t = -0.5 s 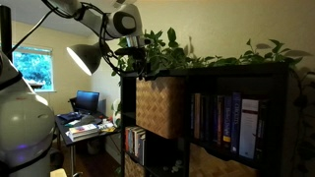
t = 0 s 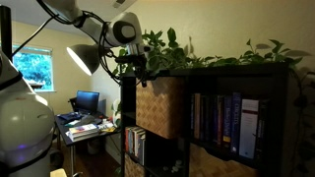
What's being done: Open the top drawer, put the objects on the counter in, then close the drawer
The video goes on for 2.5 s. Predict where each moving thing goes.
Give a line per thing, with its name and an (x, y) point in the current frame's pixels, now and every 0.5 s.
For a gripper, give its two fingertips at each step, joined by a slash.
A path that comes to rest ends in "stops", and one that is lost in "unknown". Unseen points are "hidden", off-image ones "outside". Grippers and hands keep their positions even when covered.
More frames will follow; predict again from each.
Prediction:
woven wicker basket drawer: (161, 106) (162, 106) (165, 105) stops
gripper: (145, 87)/(144, 86) (150, 87)/(150, 87) (154, 87)/(153, 87) (157, 87)/(156, 87) (157, 87)/(157, 87) (157, 87)/(152, 86)

